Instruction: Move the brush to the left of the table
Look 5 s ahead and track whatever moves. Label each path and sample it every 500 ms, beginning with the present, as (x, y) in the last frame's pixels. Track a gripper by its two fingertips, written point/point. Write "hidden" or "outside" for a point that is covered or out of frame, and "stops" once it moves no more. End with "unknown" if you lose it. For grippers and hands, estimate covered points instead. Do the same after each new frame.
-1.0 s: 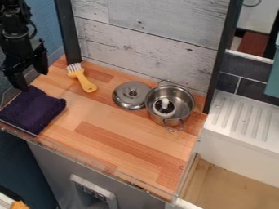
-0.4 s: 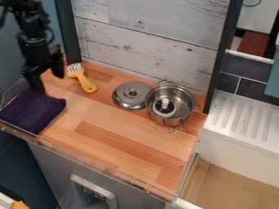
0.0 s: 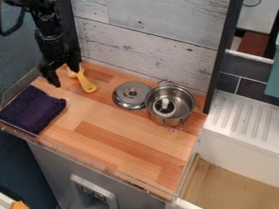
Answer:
yellow brush with white bristles: (81, 78) (81, 78) (81, 78) (82, 75) (80, 72) (83, 63) (92, 81) (101, 106) (107, 130) (103, 141) (103, 141)
black robot gripper: (58, 86)/(77, 72) (70, 82)/(89, 70) (74, 85)/(93, 75) (79, 83)/(89, 78) (77, 80)/(87, 75) (81, 71)/(91, 64) (91, 89)/(99, 81) (101, 114)/(106, 104) (107, 138)/(112, 128) (102, 152)/(109, 140) (99, 154)/(112, 137)

